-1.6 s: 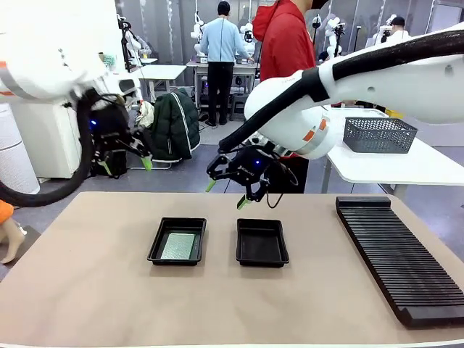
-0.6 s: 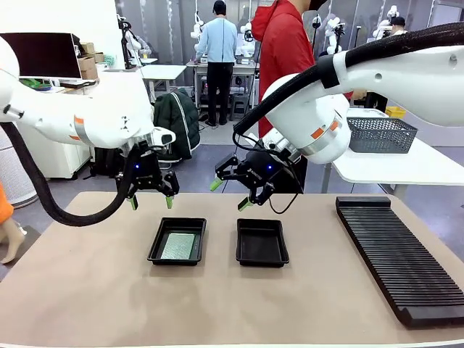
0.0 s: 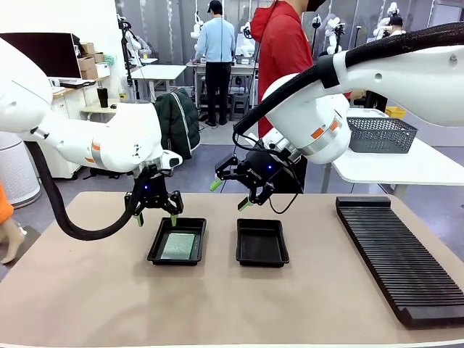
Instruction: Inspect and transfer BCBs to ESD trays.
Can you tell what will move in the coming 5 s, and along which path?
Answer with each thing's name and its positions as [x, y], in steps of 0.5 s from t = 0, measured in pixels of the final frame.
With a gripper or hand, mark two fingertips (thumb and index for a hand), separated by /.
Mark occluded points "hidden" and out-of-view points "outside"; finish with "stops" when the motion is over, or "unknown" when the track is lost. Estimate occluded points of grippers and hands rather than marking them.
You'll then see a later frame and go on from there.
robot's left gripper: [173, 225]/[143, 225] [172, 234]/[143, 234] [171, 239]/[142, 239] [171, 239]/[142, 239] [170, 240]/[144, 239] [167, 240]/[148, 239] [162, 242]/[153, 242] [160, 240]/[157, 240] stops

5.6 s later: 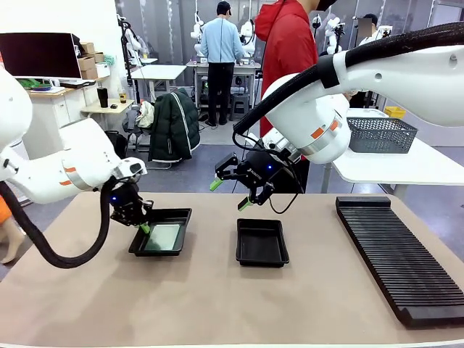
black plastic tray: [161, 233] [128, 231] [94, 233] [82, 236] [84, 244] stops
green circuit board: [162, 237] [130, 236] [95, 239] [84, 242] [86, 248] stops
hand on the left: outside [354, 109]/[357, 114] outside outside outside outside [377, 130]/[382, 134] [389, 117]/[391, 124] [375, 95]/[378, 99] [366, 89]/[369, 91] outside
robot's left gripper: [147, 231]/[146, 231] [116, 229]/[115, 229] [79, 232]/[78, 232] [69, 235]/[69, 235] [71, 243]/[70, 243] [72, 243]/[71, 243] [72, 243]/[71, 243] [75, 241]/[65, 243] [70, 233]/[45, 236] [53, 216]/[19, 216] [38, 194]/[1, 192]

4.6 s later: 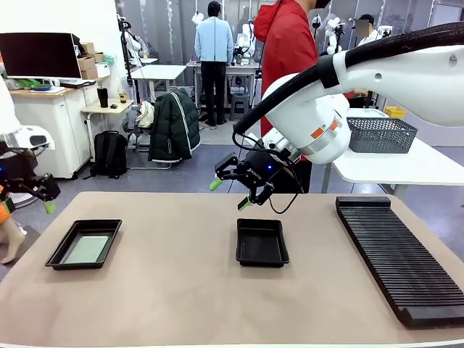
robot's left gripper: [50, 212]/[15, 211] [35, 189]/outside [28, 179]/outside stops

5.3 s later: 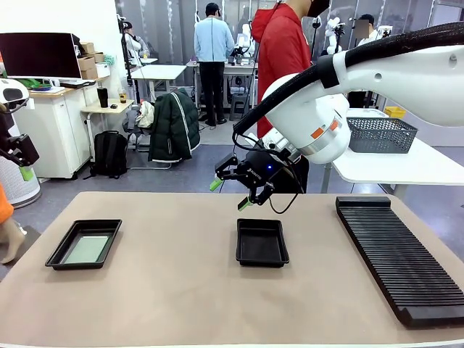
green circuit board: hidden hidden hidden hidden hidden hidden hidden [373, 152] [404, 231] [402, 251] [403, 252]
hand on the left: outside [358, 88]/[362, 90] [358, 88]/[362, 90] outside outside outside outside outside [249, 159]/[246, 165] stops
hand on the right: outside outside outside outside outside outside outside [374, 143]/[380, 146] [406, 219]/[412, 223] [405, 240]/[410, 245] [388, 192]/[395, 197]

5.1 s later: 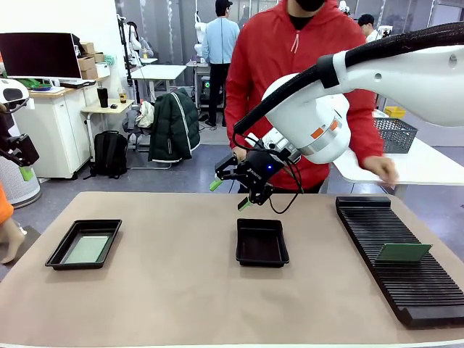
hand on the left: [245, 161]/[242, 166] [244, 170]/[241, 175] [243, 179]/[239, 184] [259, 179]/[256, 182] [285, 172]/[280, 174] [299, 169]/[294, 172] [303, 174]/[298, 177] [305, 175]/[299, 180] [302, 177]/[296, 182] [302, 178]/[297, 183] [305, 177]/[301, 183]
robot's right gripper: [238, 207]/[212, 188] [238, 207]/[212, 188] [262, 199]/[236, 182] [334, 182]/[312, 178] [408, 164]/[409, 174] [461, 136]/outside outside outside outside outside [437, 168]/outside

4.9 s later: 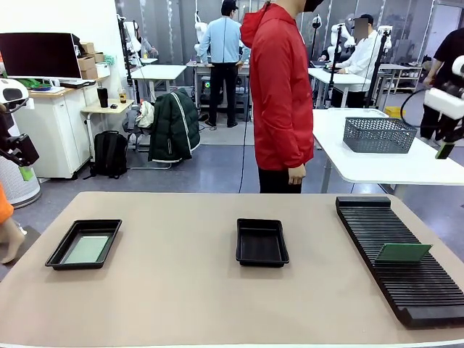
robot's right gripper: [442, 160]/outside [418, 193]/[445, 221] [407, 210]/[431, 238] [403, 217]/[423, 244] [401, 227]/[420, 252] [398, 233]/[416, 258] [400, 235]/[417, 260] [399, 235]/[416, 260] [401, 237]/[417, 260] stops

